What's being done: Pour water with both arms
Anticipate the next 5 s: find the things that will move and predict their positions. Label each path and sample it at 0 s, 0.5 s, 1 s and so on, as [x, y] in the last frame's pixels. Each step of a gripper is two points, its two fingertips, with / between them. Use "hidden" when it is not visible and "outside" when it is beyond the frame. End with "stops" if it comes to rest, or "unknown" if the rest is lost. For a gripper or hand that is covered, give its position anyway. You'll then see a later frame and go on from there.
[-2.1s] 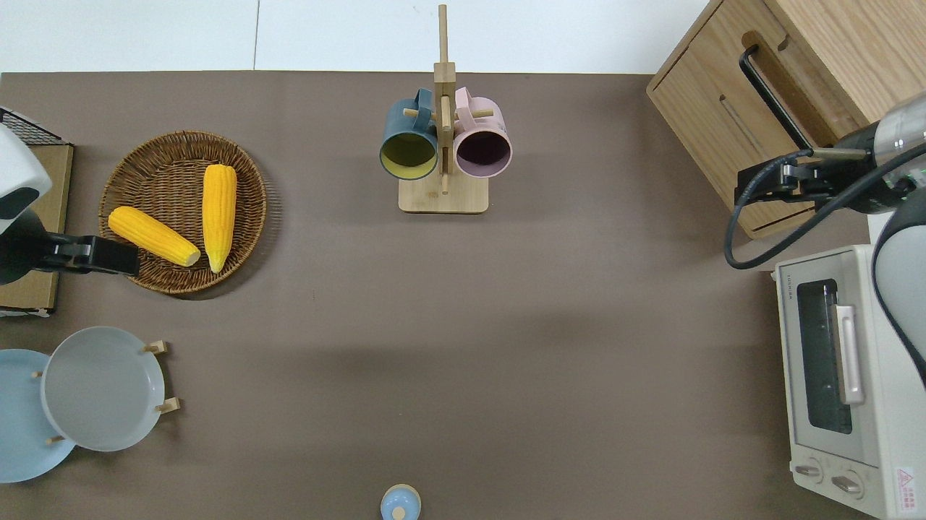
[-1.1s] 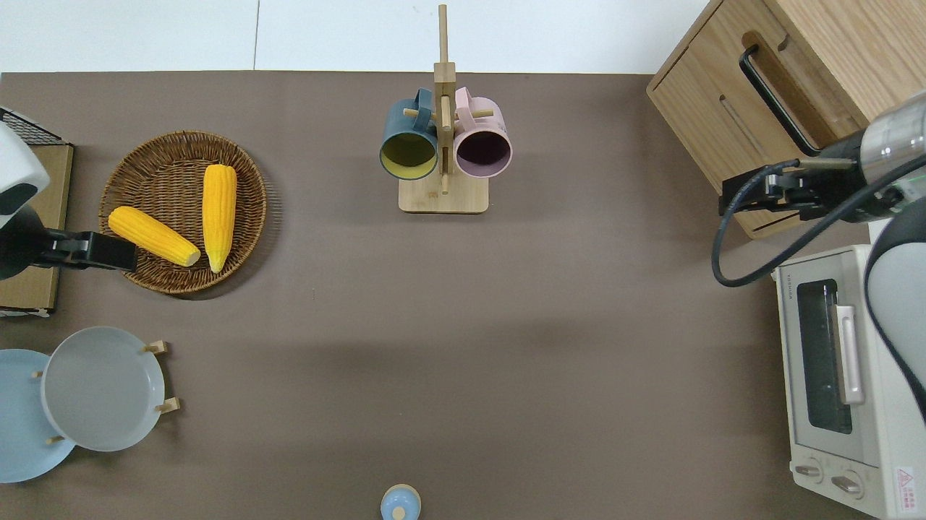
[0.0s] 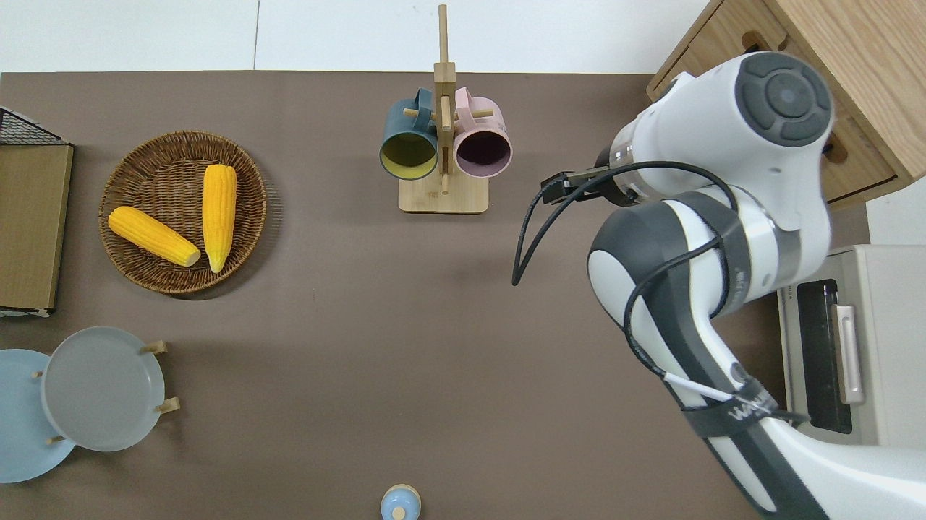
pink mug: [482, 140] [482, 140] [482, 140] [484, 131] [485, 129] [486, 124] [505, 120] [524, 116] [561, 146] [586, 192] [400, 318]
right gripper: [567, 179]/[570, 199] [529, 164]/[535, 185] [491, 149]/[500, 171] [489, 141]/[499, 162] [489, 139]/[499, 160] [490, 136]/[501, 156] [511, 134]/[521, 153] [532, 132]/[543, 151] [572, 159]/[581, 178] [597, 201]/[606, 219] [397, 316]/[414, 320]

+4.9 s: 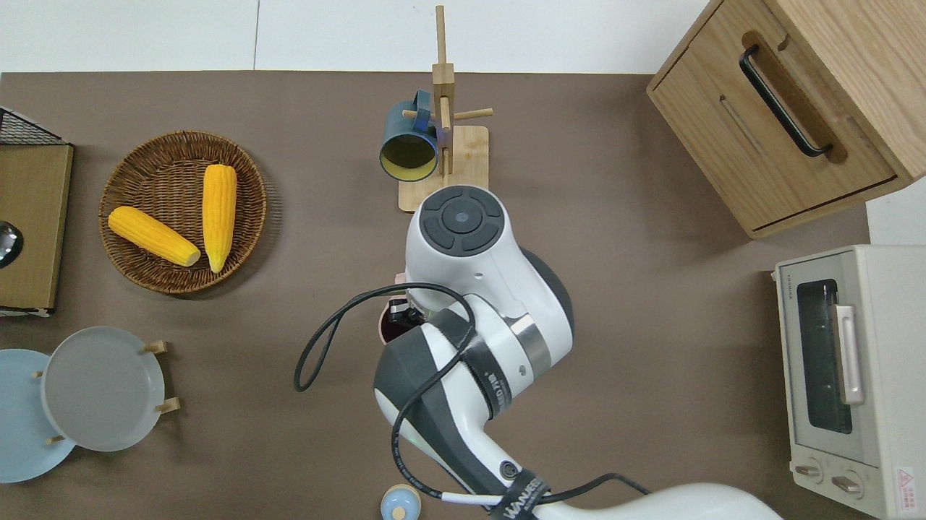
pink mug: [407, 315] [355, 337] [346, 333] [345, 323] stops
white and steel bottle: [3, 241] [37, 263] [50, 267] [57, 269] [87, 273] [188, 292] [251, 315] [289, 344] [310, 374] [320, 384] [331, 380]
left gripper: outside [59, 253]/[35, 285] [73, 262]/[47, 291] [82, 264]/[55, 292] [120, 271]/[89, 297] [218, 295]/[184, 314] [280, 320]/[242, 333] [321, 353]/[282, 364] [341, 384]/[301, 391] [351, 394]/[310, 399] [359, 389]/[314, 387]
right gripper: [404, 313]/[421, 318] [352, 334]/[369, 338] [341, 331]/[361, 335] [338, 319]/[365, 326] [345, 306]/[374, 318] [437, 262]/[442, 287] [610, 226]/[612, 253] [736, 218]/[737, 243] [765, 220]/[766, 243] [759, 221]/[761, 244] [750, 223]/[752, 246]

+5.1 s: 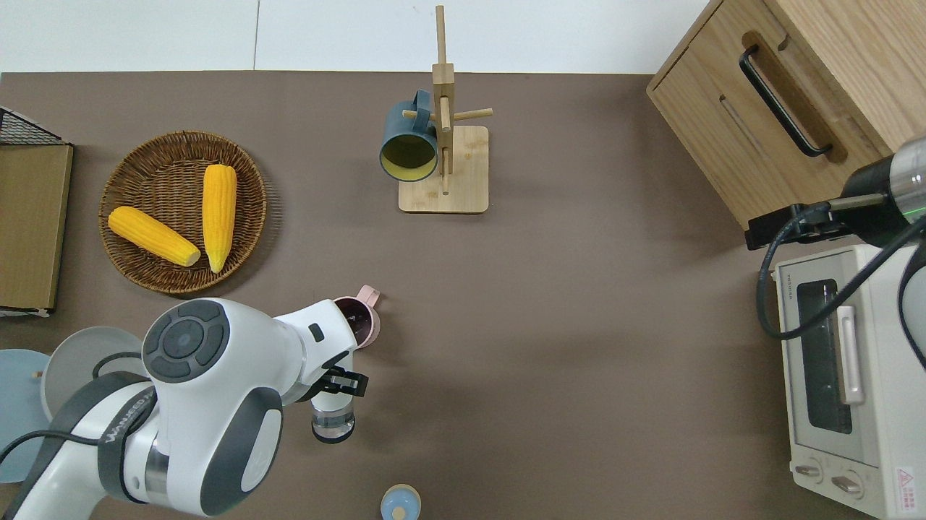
white and steel bottle: [334, 378] [333, 375] [330, 376] [326, 377] [323, 377] [320, 377] [310, 368] [278, 340] [83, 222] hidden hidden
left gripper: [362, 387]/[315, 384] [361, 380]/[314, 378] [358, 382]/[309, 379] [355, 382]/[306, 379] [352, 381]/[303, 378] [350, 381]/[300, 378] [340, 374]/[292, 375] [309, 351]/[268, 360] [126, 234]/[95, 260] outside outside

